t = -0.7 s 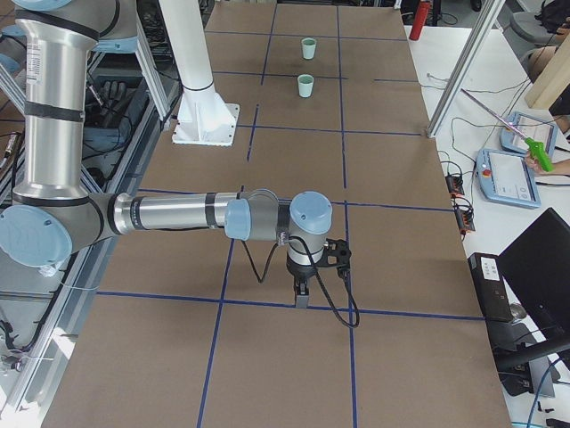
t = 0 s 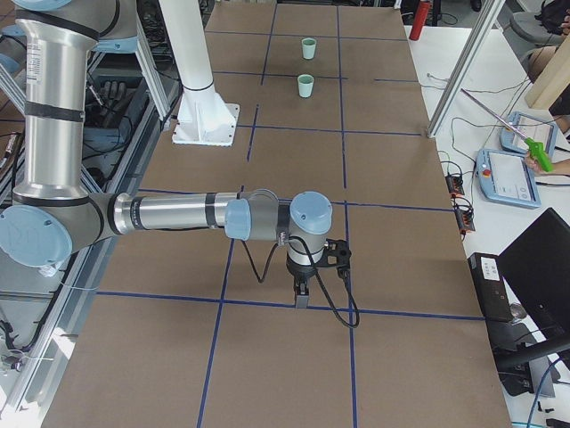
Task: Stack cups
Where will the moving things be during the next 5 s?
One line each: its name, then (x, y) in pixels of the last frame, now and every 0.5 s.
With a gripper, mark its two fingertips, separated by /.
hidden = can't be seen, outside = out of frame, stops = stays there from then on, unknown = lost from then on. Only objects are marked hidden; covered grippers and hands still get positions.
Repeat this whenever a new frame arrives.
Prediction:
pale green cup: (308, 48) (308, 48) (308, 48) (308, 48) (308, 48) (308, 47) (308, 41) (307, 40) (306, 50) (305, 60) (305, 66)
robot's left gripper: outside (318, 10)/(318, 18) (311, 29)/(312, 36) (307, 37)/(308, 44) (304, 41)/(305, 48) (303, 45)/(304, 50) (303, 46)/(303, 46) (304, 32)/(304, 33) (305, 43)/(305, 43) (299, 60)/(299, 60) (300, 65)/(300, 66)

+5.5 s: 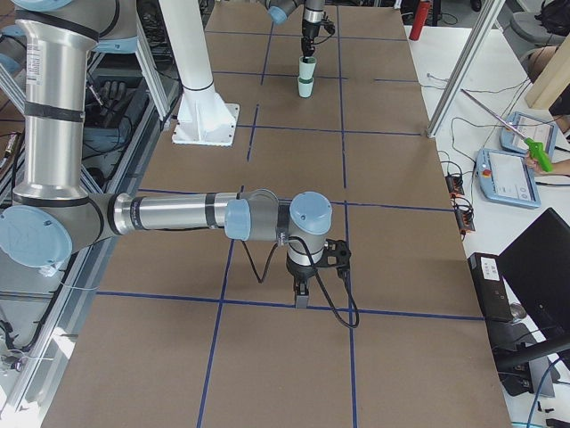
pale green cup: (306, 68) (306, 73) (306, 79) stops
robot's left gripper: (301, 67)/(301, 67) (301, 66)/(303, 69) (301, 59)/(306, 67) (318, 42)/(318, 49) (326, 14)/(324, 22) outside/(321, 8) outside/(316, 3) outside stops

